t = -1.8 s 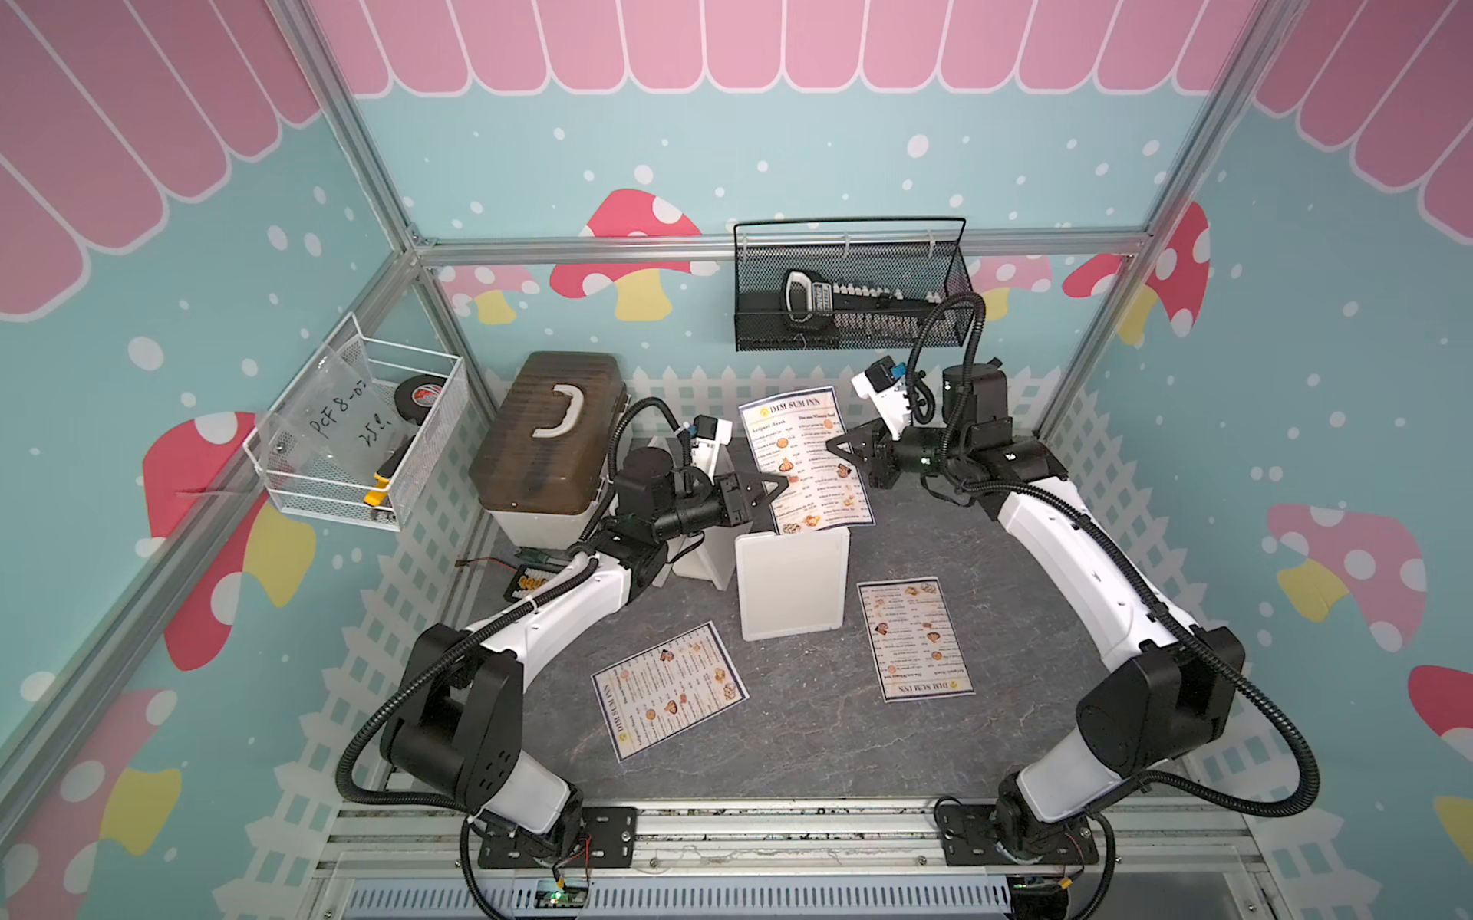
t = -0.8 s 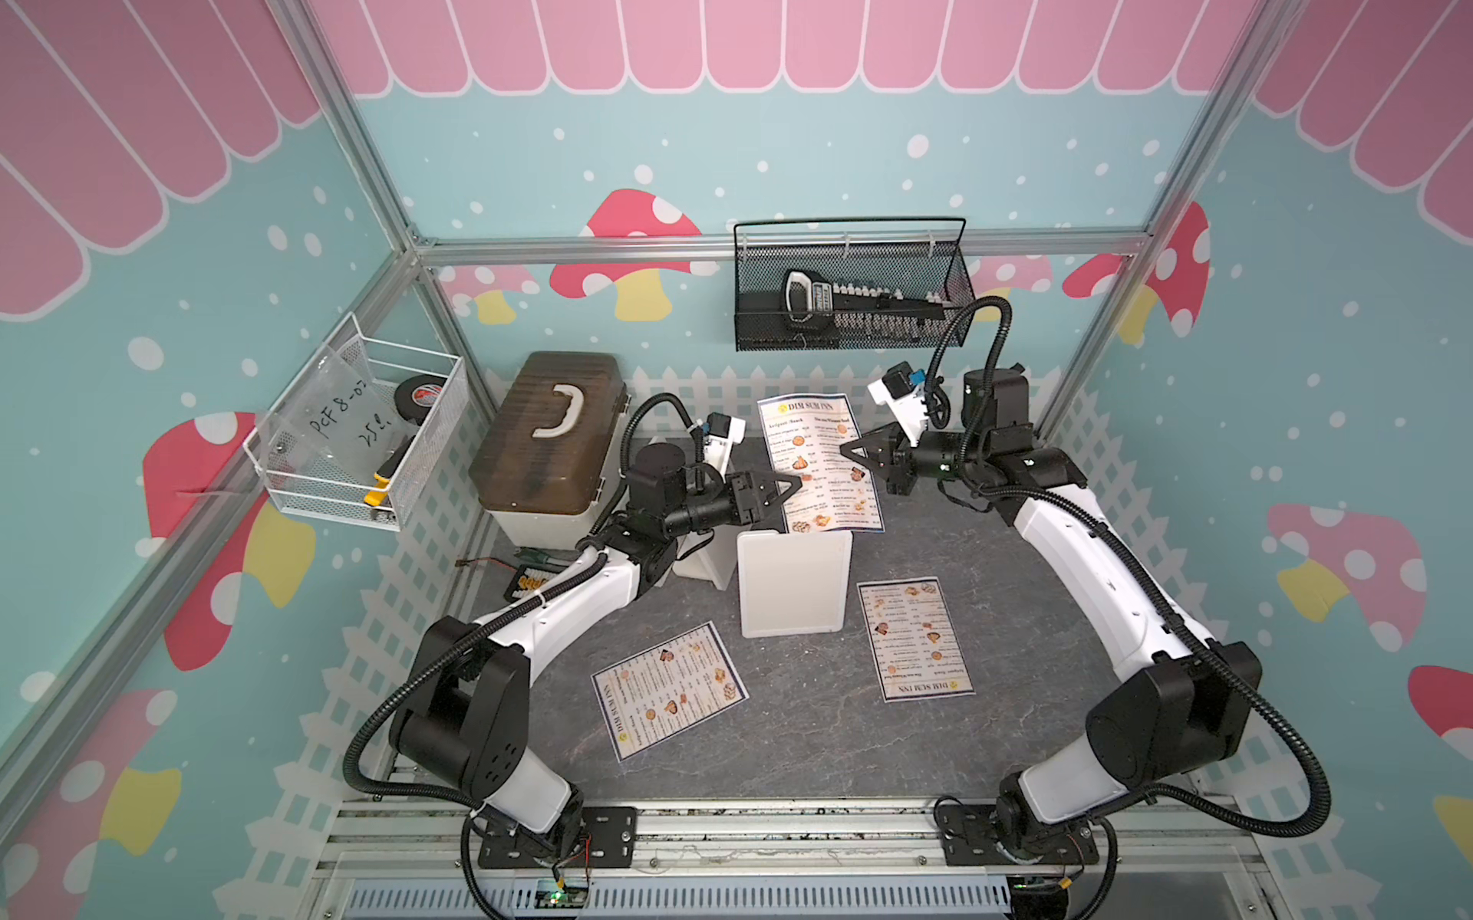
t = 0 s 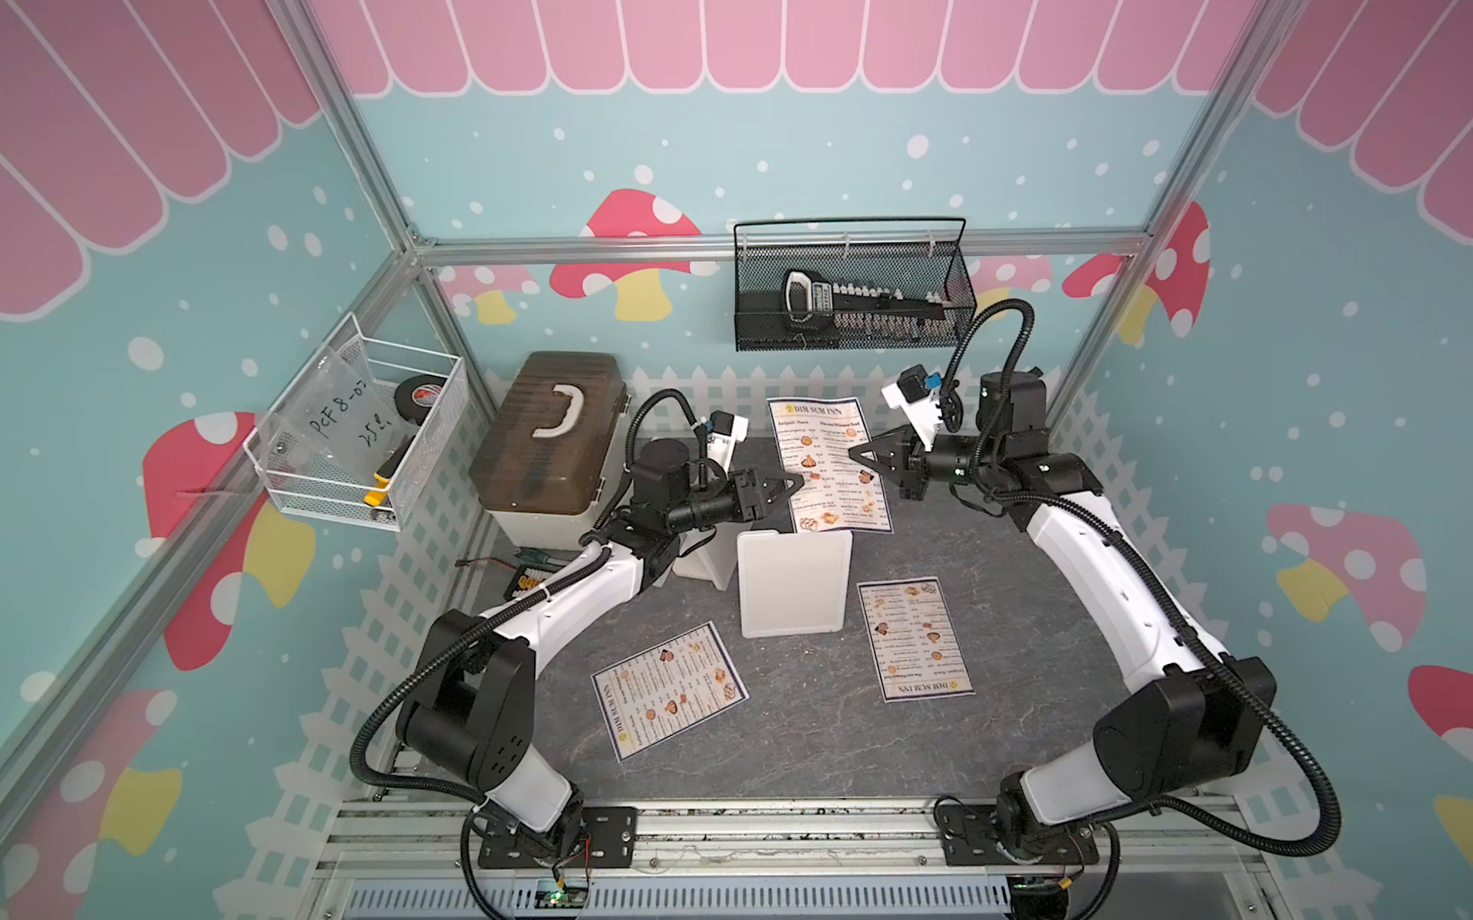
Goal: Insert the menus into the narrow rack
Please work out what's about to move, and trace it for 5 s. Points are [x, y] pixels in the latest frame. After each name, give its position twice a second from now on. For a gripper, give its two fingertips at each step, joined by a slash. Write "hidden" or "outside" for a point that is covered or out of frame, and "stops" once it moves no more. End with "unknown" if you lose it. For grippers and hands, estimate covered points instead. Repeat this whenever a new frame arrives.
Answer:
dim sum menu: [829, 467] [833, 467] [831, 467] [826, 472] [822, 472] [810, 478] [800, 483] stops
robot's left gripper: [787, 483]/[802, 482] [790, 479]/[804, 478] [791, 477]/[805, 476] [789, 470]/[802, 470] [775, 470]/[787, 469] [773, 472]/[784, 472] [768, 472]/[779, 472] [758, 472]/[770, 472] stops
robot's right gripper: [850, 452]/[851, 451] [859, 451]/[860, 450] [858, 453]/[859, 452] [853, 457]/[854, 456] [849, 455]/[849, 454] [836, 461]/[837, 460] [822, 468]/[822, 467] stops

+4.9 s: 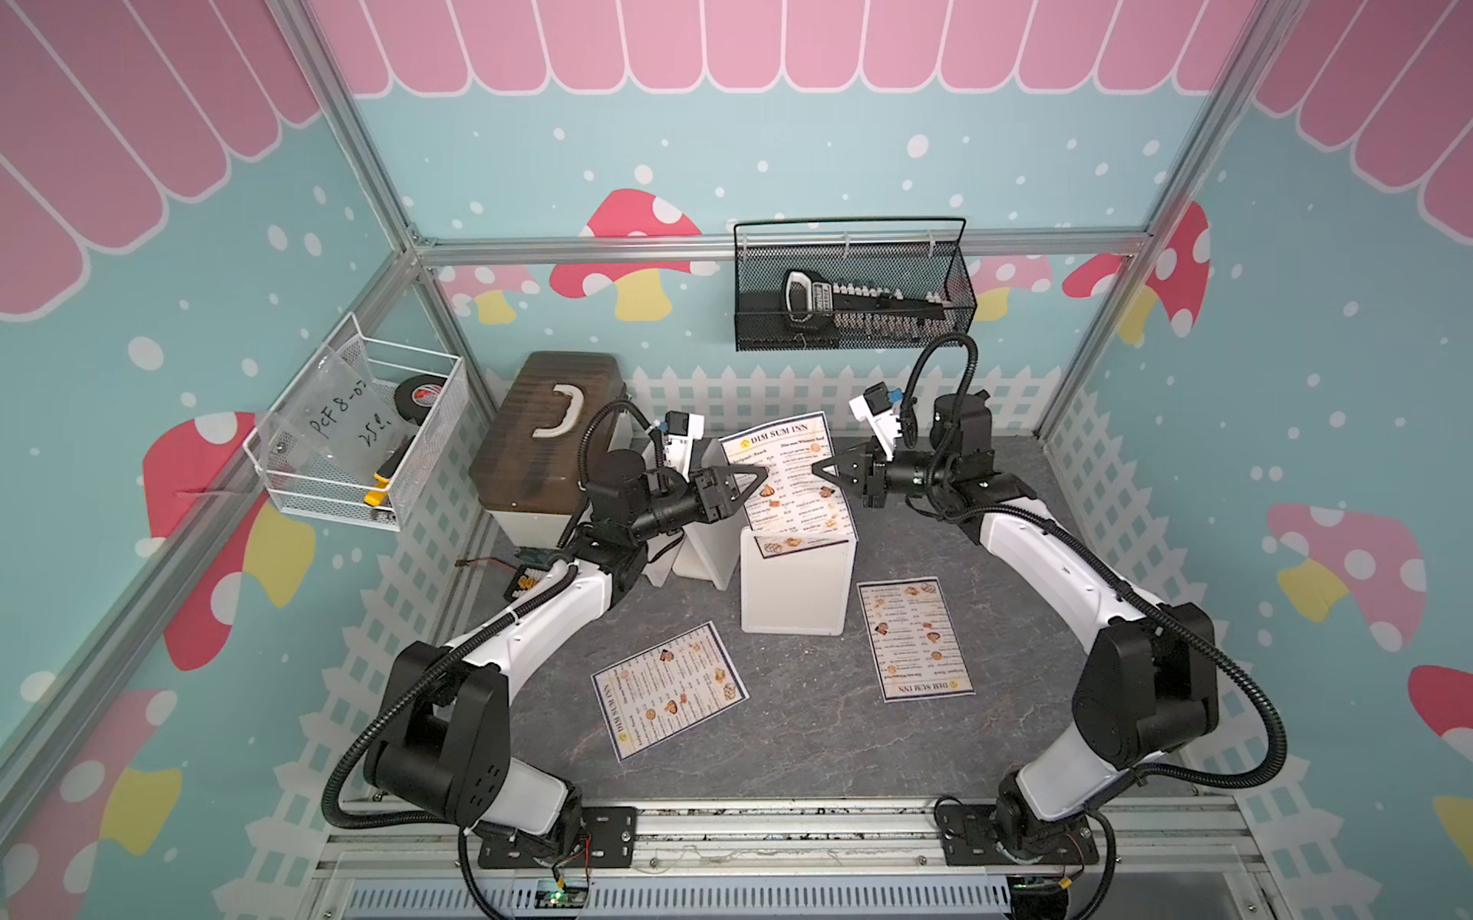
robot's right gripper: [813, 468]/[813, 467] [813, 466]/[813, 466] [816, 468]/[816, 467] [816, 464]/[816, 463] [816, 472]/[817, 471] [822, 475]/[823, 475] [824, 475]/[825, 475] [824, 482]/[825, 481] [822, 482]/[826, 478] [819, 443]/[825, 436] [821, 444]/[826, 438]

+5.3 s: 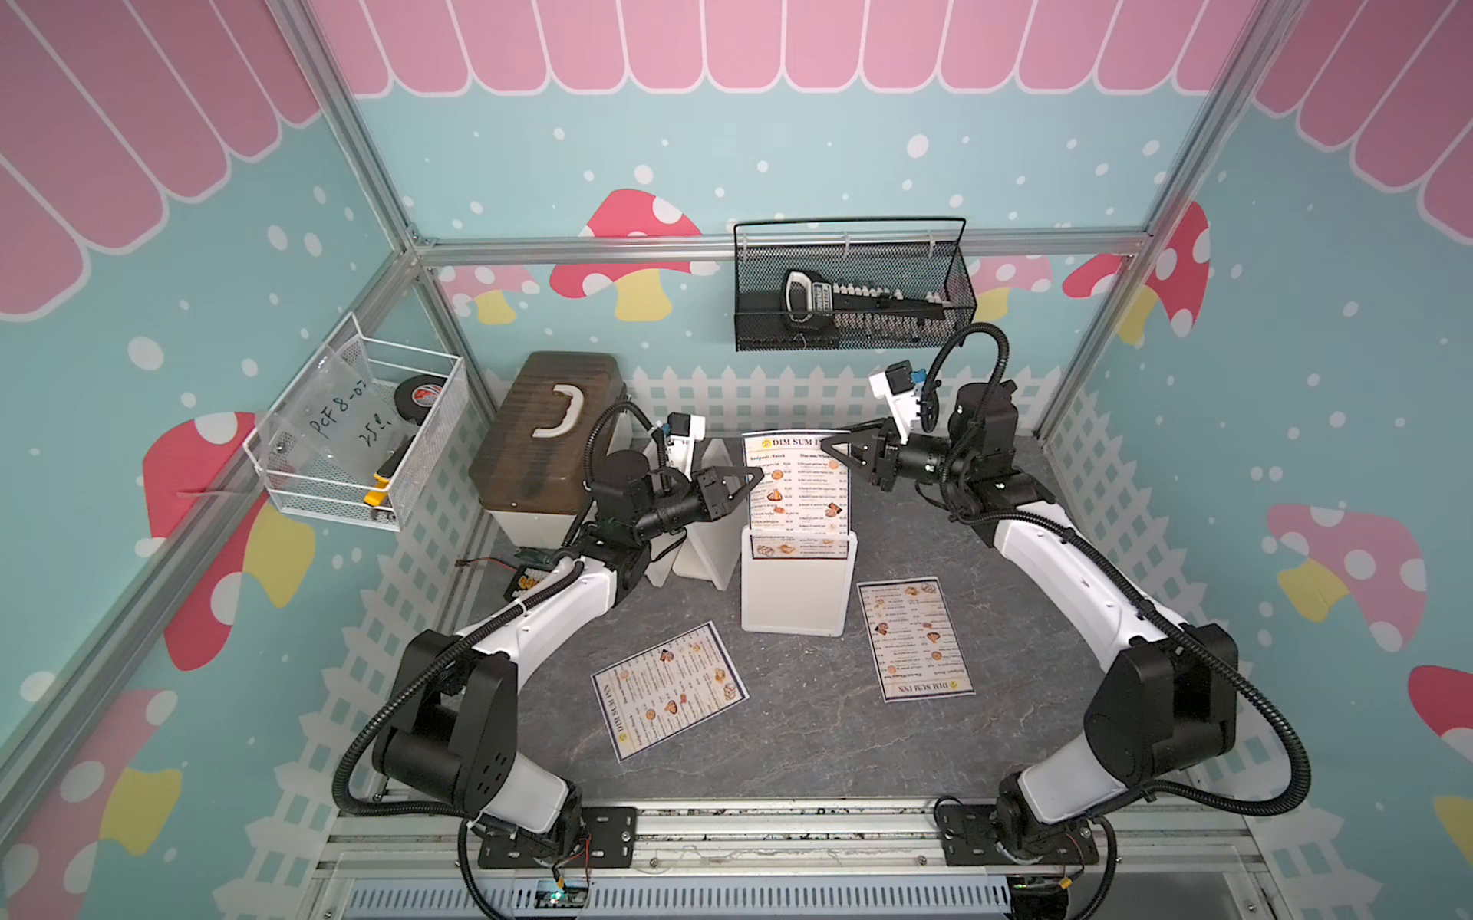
dim sum menu: [799, 495] [798, 496] [797, 498] [797, 502] [799, 509] [799, 515] [799, 521] [800, 528] [799, 535] [801, 540] [803, 547]
robot's left gripper: [758, 474]/[761, 474] [758, 475]/[762, 474] [755, 473]/[766, 471] [756, 466]/[768, 465] [757, 463]/[772, 464] [756, 474]/[771, 477] [757, 486]/[773, 490] [758, 489]/[774, 493] [759, 496]/[775, 500] stops
robot's right gripper: [822, 443]/[827, 437] [828, 441]/[830, 438] [830, 435]/[831, 434] [832, 449]/[832, 448] [833, 459]/[833, 458] [832, 466]/[833, 465] [833, 472]/[834, 471] [833, 484]/[833, 483] [830, 492]/[830, 491] stops

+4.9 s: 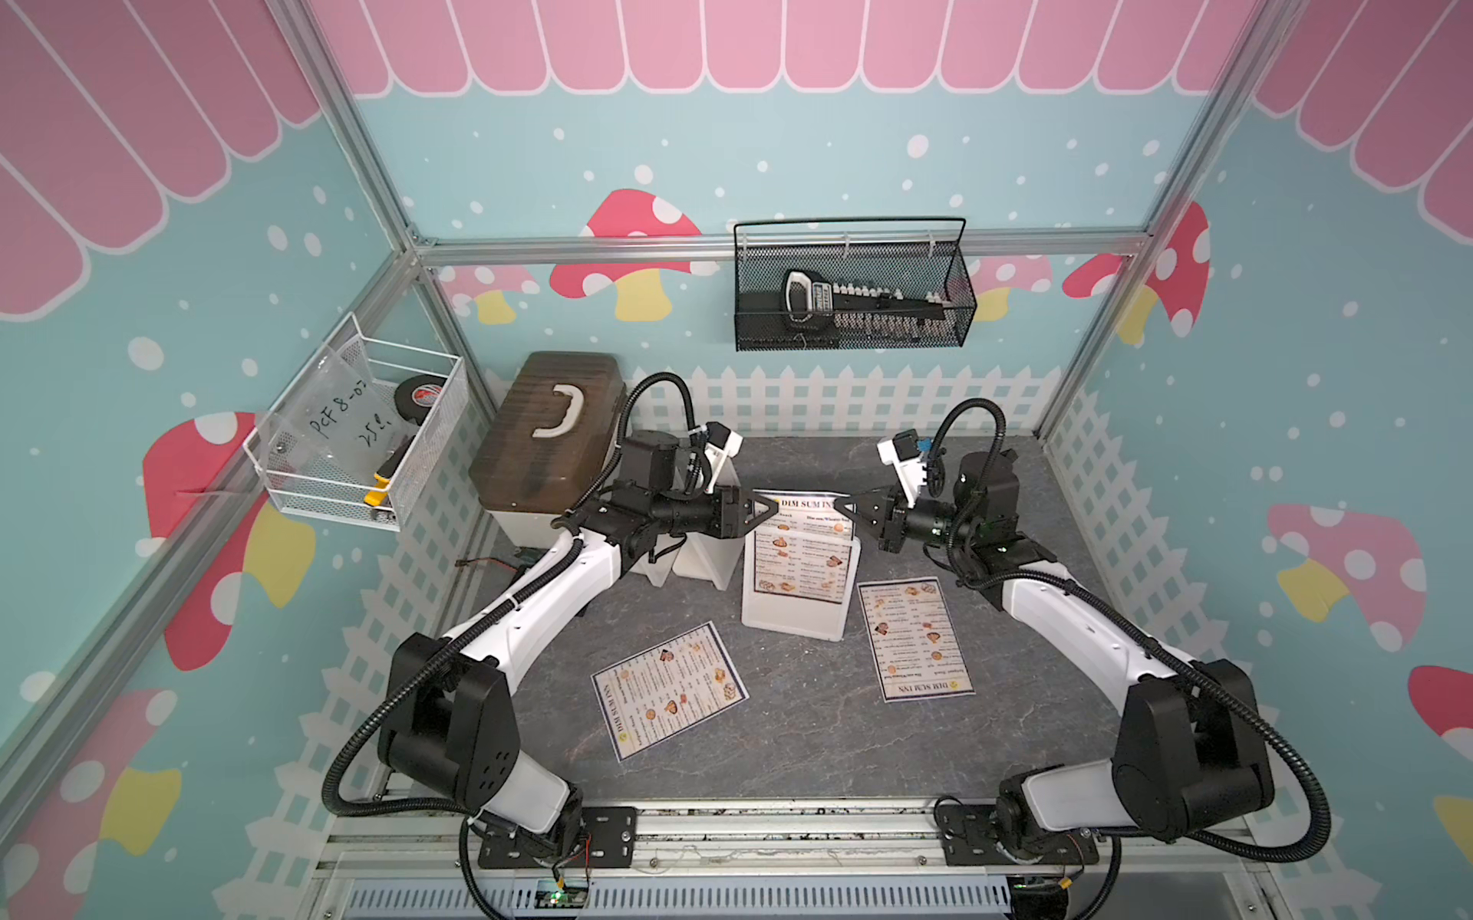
dim sum menu: [803, 547] [803, 547] [803, 551] [803, 555] [801, 557] [801, 569] [801, 582] stops
robot's left gripper: [759, 505]/[776, 509] [756, 505]/[773, 509] [756, 505]/[773, 508] [759, 508]/[777, 512] [759, 509]/[776, 512] [761, 512]/[778, 515] [761, 513]/[778, 516] [766, 516]/[785, 520] [747, 508]/[777, 516] [713, 522]/[760, 534] [699, 574]/[748, 584]
robot's right gripper: [835, 503]/[836, 502] [832, 503]/[833, 502] [833, 509]/[834, 507] [834, 510]/[838, 505] [836, 488]/[854, 478] [831, 484]/[855, 475] [834, 500]/[857, 490] [833, 513]/[856, 503] [847, 528]/[877, 513] [871, 527]/[902, 513] [857, 538]/[884, 516]

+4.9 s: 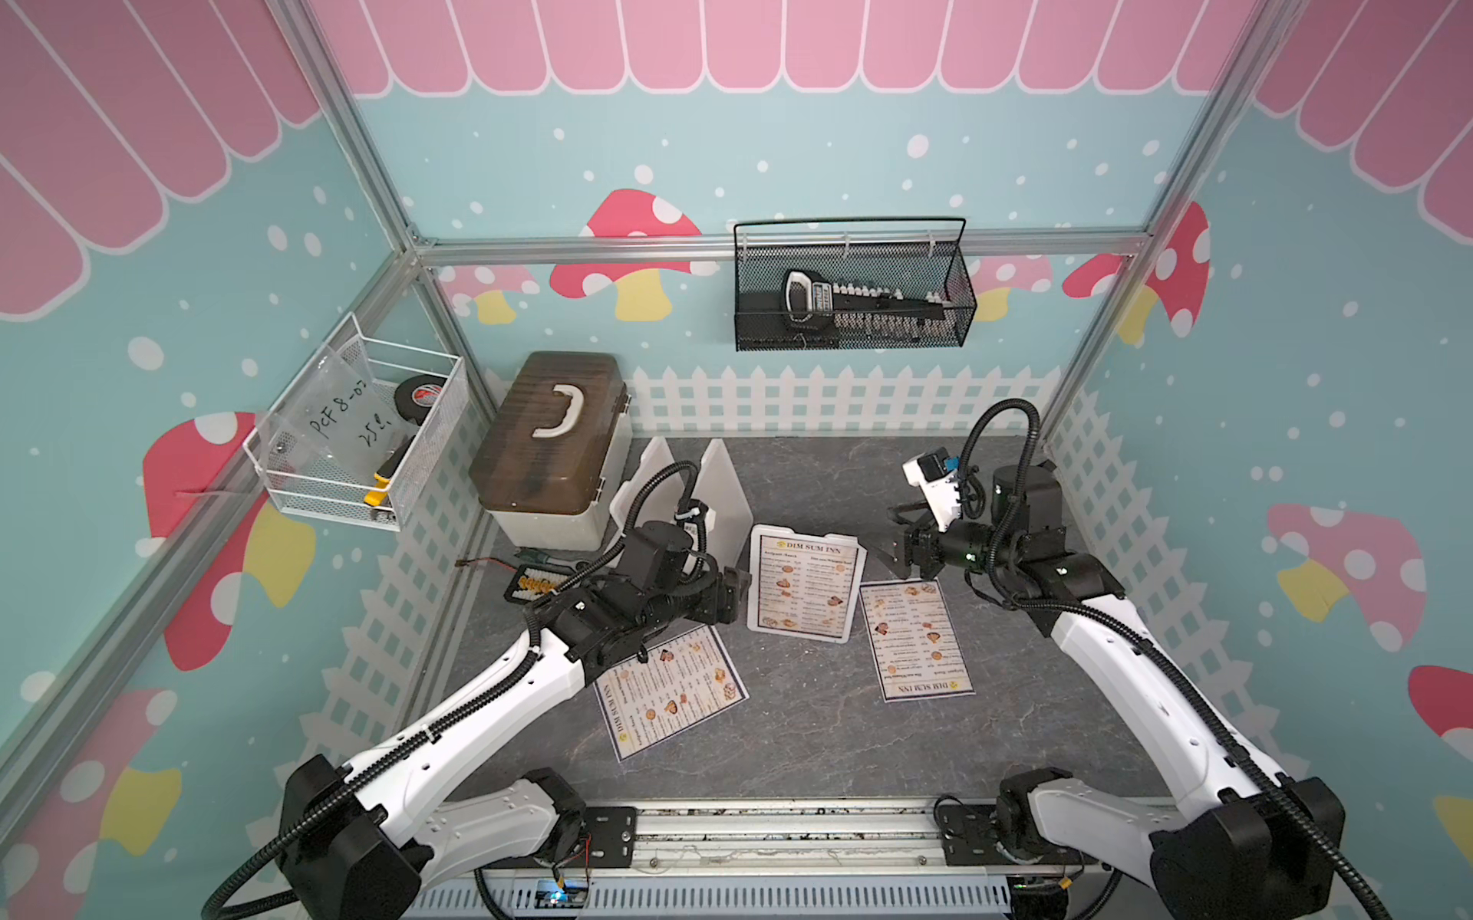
dim sum menu: [806, 584] [806, 584] [804, 587] [803, 589] [802, 589] [801, 589] [813, 556] [841, 516] [905, 495] [948, 483] [946, 483]
white narrow rack: [806, 584] [806, 584] [804, 586] [803, 587] [802, 588] [801, 589] [817, 556] [846, 518] [909, 497] [951, 485] [948, 485]
robot's left gripper: [699, 569]/[748, 580] [715, 577]/[761, 586] [725, 582]/[770, 589] [730, 573]/[774, 578] [730, 573]/[774, 578] [727, 570]/[772, 575] [720, 566]/[765, 571] [718, 567]/[764, 571] [718, 569]/[764, 576] [717, 569]/[763, 577] [704, 564]/[751, 570]
robot's right gripper: [859, 536]/[887, 514] [844, 551]/[864, 530] [843, 557]/[854, 543] [844, 563]/[855, 551] [847, 567]/[856, 558] [842, 569]/[847, 564] [844, 542]/[849, 538] [863, 505]/[867, 503] [939, 484]/[944, 483] [987, 473]/[992, 472] [980, 473]/[1009, 473]

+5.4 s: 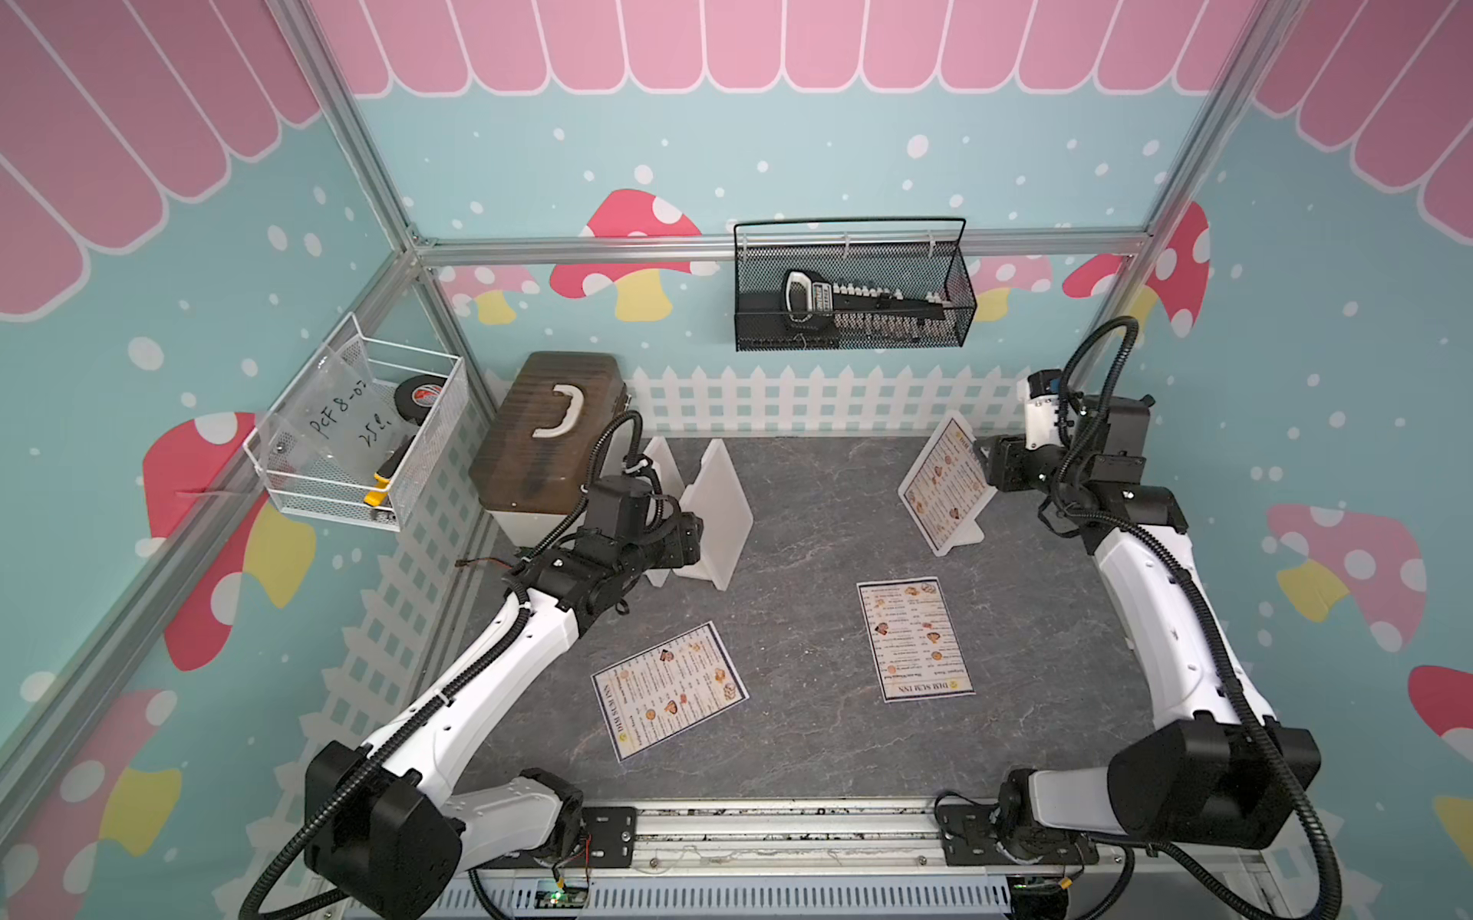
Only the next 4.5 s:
white narrow rack: [718, 517] [718, 517] [718, 517] [718, 517] [747, 535] [782, 557] [794, 566] [789, 564] [777, 559] [773, 560]
robot's left gripper: [652, 527]/[699, 525] [673, 500]/[703, 499] [679, 509]/[699, 509] [688, 511]/[699, 511] [722, 521]/[730, 522] [763, 544]/[770, 547] [749, 544]/[777, 555] [720, 552]/[750, 560] [709, 543]/[735, 547] [718, 548]/[738, 549]
robot's right gripper: [976, 445]/[1011, 442] [888, 491]/[913, 486] [891, 488]/[915, 483] [890, 493]/[914, 488] [890, 496]/[913, 492] [890, 498]/[913, 494] [877, 508]/[904, 499] [840, 525]/[863, 513] [813, 529]/[833, 516] [799, 527]/[815, 516]

